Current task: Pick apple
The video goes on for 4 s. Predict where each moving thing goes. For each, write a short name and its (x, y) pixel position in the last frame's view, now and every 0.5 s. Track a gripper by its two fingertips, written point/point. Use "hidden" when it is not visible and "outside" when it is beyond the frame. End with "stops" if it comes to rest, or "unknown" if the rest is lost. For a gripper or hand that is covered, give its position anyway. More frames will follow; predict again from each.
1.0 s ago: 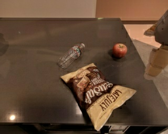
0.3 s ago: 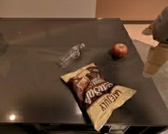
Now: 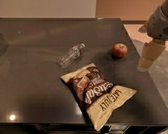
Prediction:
red apple: (120, 51) (120, 51) (120, 51) (120, 51) (120, 51) (120, 51) (120, 50) (120, 47) (119, 39)
robot gripper: (141, 70)/(139, 31) (135, 62)/(135, 29) (130, 59)/(131, 29) (127, 57)/(128, 31) (124, 58)/(125, 34) (122, 59)/(123, 38) (120, 57)/(121, 42) (119, 54)/(120, 41) (119, 46)/(119, 33)

